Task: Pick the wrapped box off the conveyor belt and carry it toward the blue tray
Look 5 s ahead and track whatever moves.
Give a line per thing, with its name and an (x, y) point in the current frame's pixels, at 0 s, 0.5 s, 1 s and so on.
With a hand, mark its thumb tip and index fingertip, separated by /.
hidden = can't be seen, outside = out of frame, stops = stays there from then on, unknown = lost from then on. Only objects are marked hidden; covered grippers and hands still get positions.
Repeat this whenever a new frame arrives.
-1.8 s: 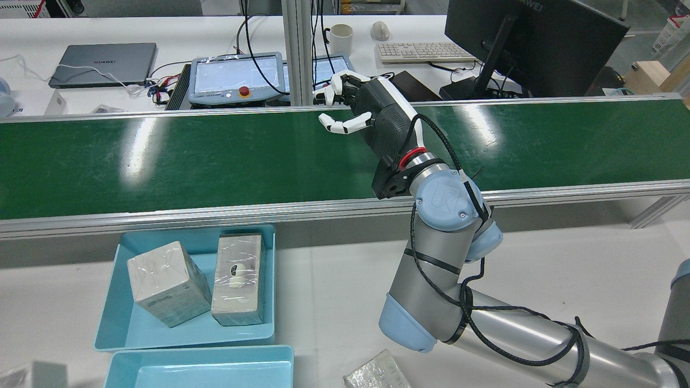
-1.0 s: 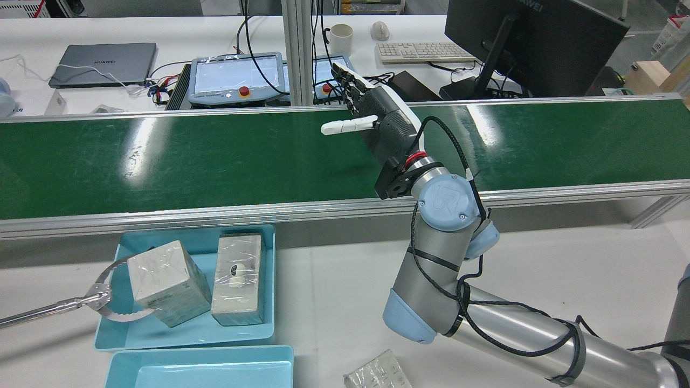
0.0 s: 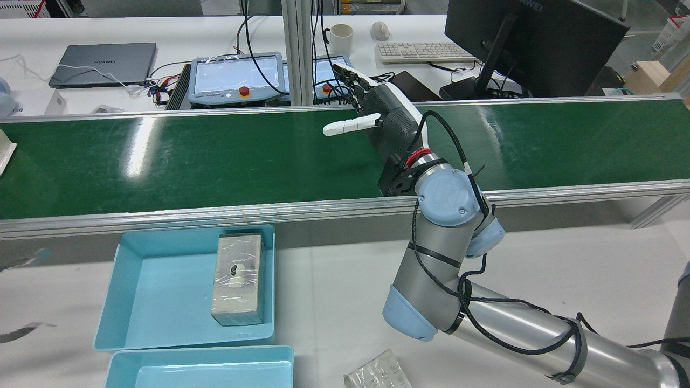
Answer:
white wrapped box with round holes: (2, 149) (6, 142) (13, 136) (19, 133) (31, 132) (43, 130) (57, 129) (72, 129) (89, 128) (104, 127) (122, 126)
long grey wrapped box: (238, 278) (238, 278) (238, 278) (228, 281) (226, 281) (205, 277) (190, 274) hidden hidden hidden hidden
metal reacher tool with claw: (15, 299) (126, 311) (145, 299) (135, 309) (132, 294) (115, 297) (103, 300) hidden (78, 344) (194, 379) (205, 370)

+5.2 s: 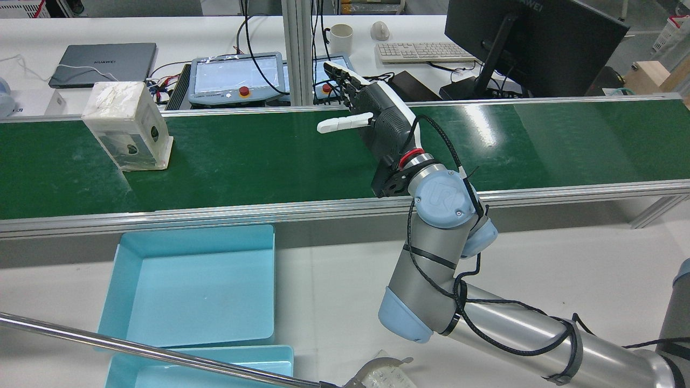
white wrapped box with round holes: (128, 126) (146, 125) (163, 124) (180, 124) (196, 123) (210, 123) (228, 122) (244, 121) (260, 121) (277, 120) (292, 120)
shiny tape-wrapped box: (385, 379) (413, 376) (178, 363) hidden hidden hidden hidden hidden hidden hidden hidden
metal reacher tool with claw: (216, 364) (216, 359) (71, 363) hidden hidden hidden hidden hidden hidden hidden hidden
black and white robot hand: (318, 127)/(325, 63) (321, 128)/(328, 65) (322, 130)/(329, 66) (320, 135)/(326, 70) (318, 142)/(324, 77) (326, 132)/(333, 66) (324, 135)/(331, 72) (323, 137)/(330, 74) stops

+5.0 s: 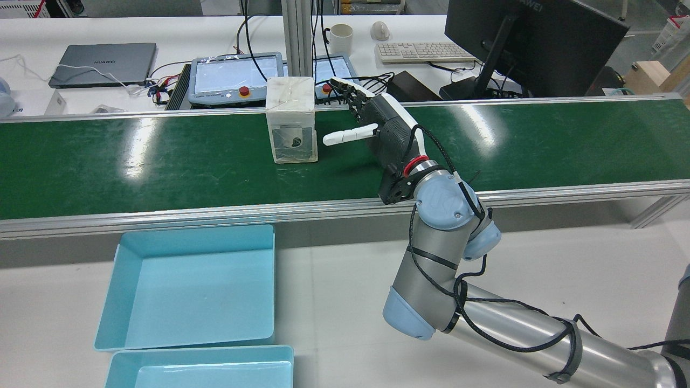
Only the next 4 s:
white wrapped box with round holes: (291, 120) (307, 119) (323, 119) (337, 117) (326, 118) (293, 122) (260, 125) (225, 156) (189, 198)
black and white robot hand: (323, 140)/(329, 79) (322, 140)/(327, 79) (322, 140)/(328, 79) (328, 133)/(331, 84) (312, 128)/(316, 82) (278, 123)/(285, 76) (244, 118)/(254, 69) (212, 156)/(221, 98) (182, 210)/(187, 142)

